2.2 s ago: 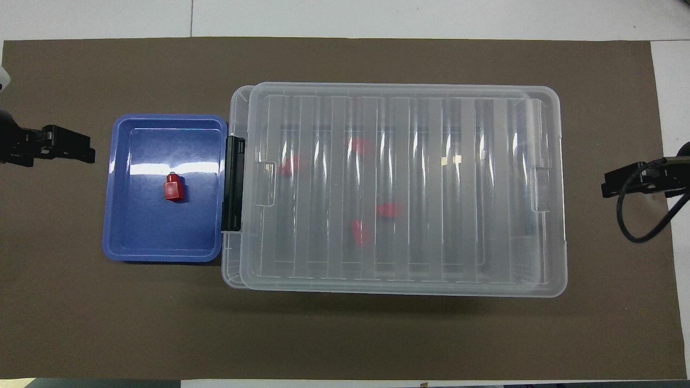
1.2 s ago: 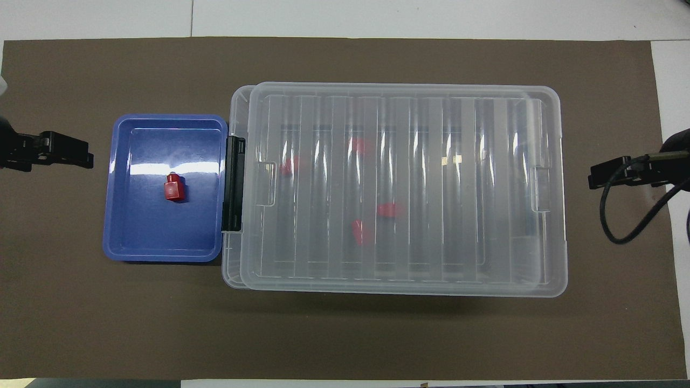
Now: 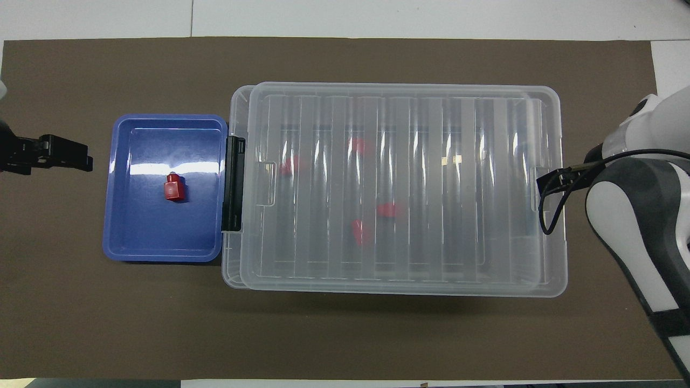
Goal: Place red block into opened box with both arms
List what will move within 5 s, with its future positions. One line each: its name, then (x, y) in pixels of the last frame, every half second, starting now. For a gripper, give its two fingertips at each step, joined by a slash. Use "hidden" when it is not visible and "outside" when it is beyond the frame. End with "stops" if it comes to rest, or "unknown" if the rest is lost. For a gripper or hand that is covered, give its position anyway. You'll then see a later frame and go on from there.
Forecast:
clear plastic lid: (404, 189) (405, 189) (410, 189) (431, 189) (452, 189) (476, 190) (487, 191) (497, 191) (509, 192) stops
red block: (174, 188) (174, 188) (174, 188) (174, 188) (174, 188) (174, 188) (174, 188) (163, 184) (146, 168) (210, 173) hidden
robot's left gripper: (82, 162)/(24, 166) (83, 162)/(24, 166) (112, 167)/(59, 170) (152, 175)/(107, 177) (180, 170)/(141, 171) (188, 187)/(151, 188) (180, 191)/(162, 193) (170, 189)/(156, 191) (143, 174)/(126, 176) (214, 175)/(197, 178) (298, 203)/(282, 206)
robot's right gripper: (590, 184)/(545, 189) (591, 188)/(547, 194) (604, 191)/(560, 197) (624, 190)/(580, 197) (651, 190)/(607, 198) (668, 191)/(625, 201) (679, 193)/(636, 205) outside/(649, 208) outside/(661, 209) outside/(660, 207) outside/(641, 182)

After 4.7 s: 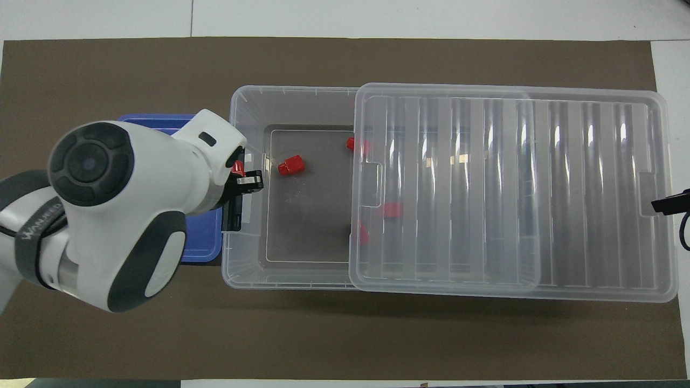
clear plastic lid: (512, 192) (512, 192) (512, 192) (512, 192) (512, 192) (512, 192) (512, 192) (512, 192) (506, 191) (491, 190) (465, 188)
red block: (238, 177) hidden hidden (309, 217) stops
robot's left gripper: (247, 184)/(230, 187) (303, 205)/(288, 208) (311, 217)/(297, 219) (321, 210)/(282, 217) (261, 180)/(215, 191) (170, 167)/(115, 175) (125, 157)/(68, 162) (122, 161)/(65, 164) (108, 160)/(51, 164) stops
robot's right gripper: outside/(659, 204) (677, 165)/(625, 176) (660, 168)/(607, 172) (663, 169)/(609, 173) (664, 175)/(610, 178) outside/(638, 171) outside outside (679, 183)/(678, 183) (654, 179)/(653, 179) (624, 175)/(623, 175)

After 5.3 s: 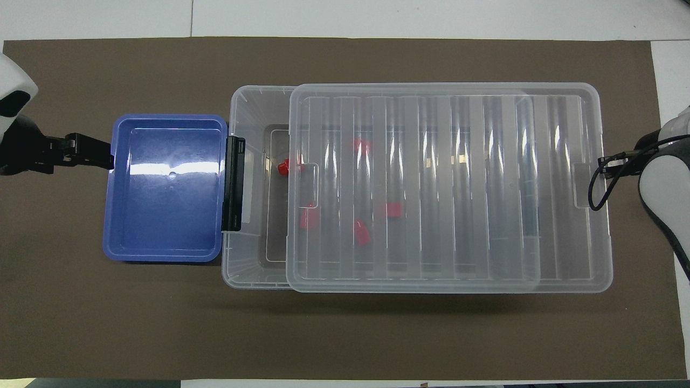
clear plastic lid: (447, 188) (425, 188) (408, 188) (398, 188) stops
robot's right gripper: (604, 173)/(603, 173) (578, 173)/(578, 173) (566, 173)/(566, 173) (553, 174)/(553, 174) (558, 174)/(557, 174) (606, 173)/(583, 173) (654, 171)/(598, 174) (660, 163)/(603, 166) (669, 159)/(611, 162) (664, 160)/(607, 163) (654, 164)/(599, 165)

